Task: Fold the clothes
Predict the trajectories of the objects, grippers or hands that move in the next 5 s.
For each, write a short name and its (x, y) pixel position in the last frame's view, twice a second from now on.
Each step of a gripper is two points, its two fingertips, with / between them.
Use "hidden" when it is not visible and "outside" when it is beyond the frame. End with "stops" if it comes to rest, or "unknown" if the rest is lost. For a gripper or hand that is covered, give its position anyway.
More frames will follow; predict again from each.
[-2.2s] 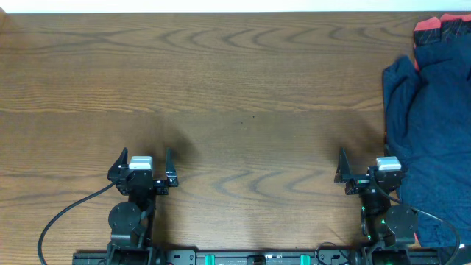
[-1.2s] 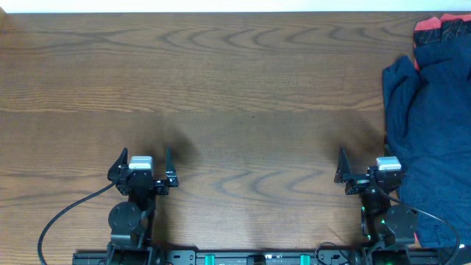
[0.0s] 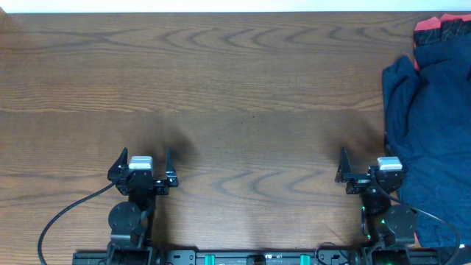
navy blue shorts: (434, 141) (434, 141) (434, 141) (434, 141) (434, 141) (434, 141) (434, 141) (434, 140) (423, 134) (399, 127) (382, 121)
robot's left gripper: (128, 150)/(168, 150) (128, 150)/(168, 150) (133, 153)/(171, 151) (135, 153)/(172, 151) (143, 150)/(180, 148) (145, 149)/(182, 148) (145, 148)/(182, 146) (145, 148)/(182, 146) (145, 148)/(182, 146) (145, 148)/(182, 146) (146, 144)/(183, 142)
robot's right gripper: (344, 148)/(385, 146) (344, 148)/(385, 146) (341, 150)/(378, 151) (346, 148)/(385, 154) (350, 121)/(386, 125) (388, 109)/(410, 116) (390, 121)/(406, 126) (397, 130)/(397, 130) (401, 77)/(401, 77) (281, 68)/(283, 67) (294, 68)/(326, 65)

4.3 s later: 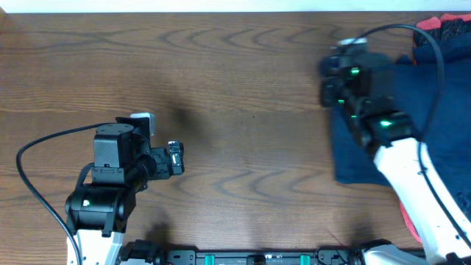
navy blue shorts: (406, 129) (389, 124) (375, 119) (375, 119) (371, 119) (351, 121) (283, 112) (233, 115) stops
robot's left gripper: (145, 148)/(182, 146) (145, 148)/(182, 146) (171, 133)/(204, 135) (253, 149)/(282, 155) (294, 166)/(320, 169) (306, 179)/(307, 179) (183, 125)/(186, 124) (167, 170)/(192, 150) (210, 204)/(235, 190) (232, 218)/(258, 203) (229, 213)/(248, 201)
robot's right gripper: (320, 70)/(320, 70) (260, 77)/(284, 71) (370, 89)/(412, 98) (385, 109)/(427, 125) (384, 113)/(426, 129) (384, 113)/(426, 129) (384, 113)/(426, 129) (382, 114)/(424, 129) (375, 117)/(415, 131) (364, 119)/(403, 132) (362, 120)/(401, 132)

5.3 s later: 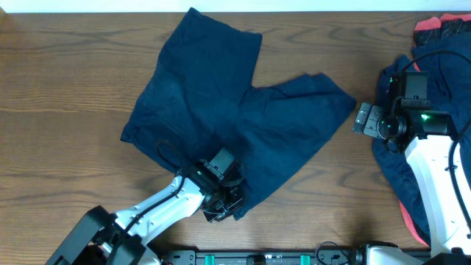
navy blue shorts: (233, 116) (219, 111) (213, 110) (215, 108) (232, 107) (279, 120) (304, 158) (379, 159) (387, 157) stops
robot's left gripper: (236, 212)/(239, 210) (204, 202)/(205, 201) (195, 200)/(196, 199) (193, 201)/(194, 200) (188, 189)/(189, 189) (161, 152)/(162, 151) (117, 125)/(118, 125) (158, 84)/(159, 84) (212, 95)/(225, 94) (276, 103)/(296, 110) (306, 111)/(325, 115)
robot's right gripper: (362, 120)/(401, 132) (338, 124)/(372, 133) (312, 125)/(338, 133) (318, 119)/(318, 119) (352, 101)/(352, 101) (409, 93)/(409, 93) outside (420, 49)/(420, 49) (412, 54)/(412, 54) (412, 61)/(412, 61) (413, 63)/(413, 63)

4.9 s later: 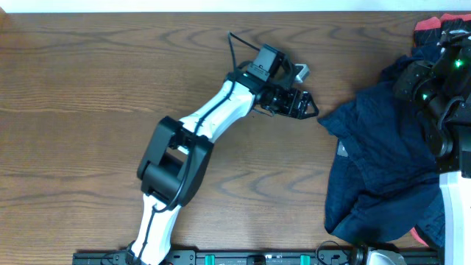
navy blue shorts: (387, 157) (387, 157) (387, 157) (343, 122) (264, 68) (236, 62) (237, 63) (236, 73) (229, 92) (224, 94) (223, 94)
robot's left gripper: (301, 108)/(320, 113) (317, 122)/(336, 124) (339, 123)/(341, 123) (290, 92)/(291, 91) (151, 58)/(170, 37) (153, 102)/(180, 88) (152, 94)/(175, 85) (181, 125)/(181, 124) (167, 126)/(167, 126) stops
robot's right gripper: (412, 63)/(412, 63) (411, 67)/(411, 67) (411, 69)/(411, 69) (413, 59)/(413, 59) (362, 35)/(397, 50) (352, 79)/(387, 92) (342, 87)/(376, 98) (334, 93)/(360, 99) (303, 92)/(321, 92) (288, 86)/(305, 81) (292, 79)/(309, 74)

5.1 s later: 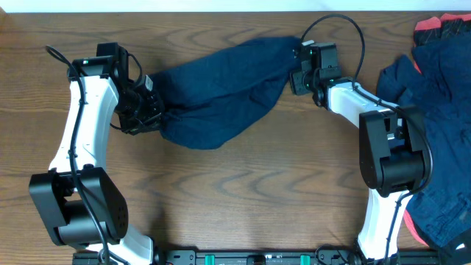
navy blue shorts: (223, 93) (226, 94) (238, 97) (247, 103) (244, 120) (252, 120) stops
robot's left gripper: (164, 126)/(165, 126) (164, 126)/(165, 126) (148, 119)/(148, 119) (126, 104)/(126, 103) (130, 104)/(130, 103) (164, 88)/(165, 87) (164, 98)/(164, 97) stops
robot's right gripper: (291, 75)/(309, 70) (295, 71)/(295, 71) (335, 62)/(335, 62) (366, 78)/(366, 78) (350, 100)/(350, 100) (321, 92)/(348, 88) (295, 123)/(326, 112) (286, 162)/(309, 144) (285, 167)/(305, 149) (285, 157)/(304, 143) (290, 157)/(304, 147)

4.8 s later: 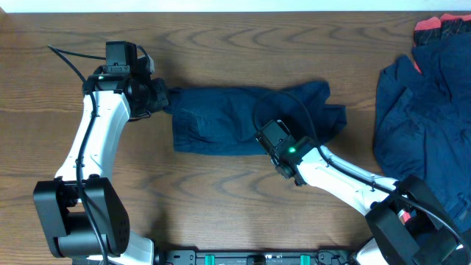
navy blue shorts: (252, 120) (254, 119) (255, 119) (259, 112) (255, 117) (270, 128) (286, 129) (282, 132) stops
robot's left gripper: (164, 101)/(164, 100) (164, 101)/(164, 100) (165, 98)/(165, 97) (143, 86)/(143, 86) (132, 83)/(133, 83) (166, 30)/(167, 30) (198, 28)/(200, 28) (228, 69)/(244, 64) (248, 82)/(263, 79) (256, 84)/(265, 83) (256, 85)/(257, 85)
robot's right gripper: (288, 160)/(304, 148) (297, 150)/(302, 147) (304, 138)/(304, 138) (362, 87)/(362, 87) (407, 65)/(407, 65) (362, 29)/(362, 29) (367, 37)/(367, 37) (349, 56)/(349, 56) (349, 60)/(349, 60) stops

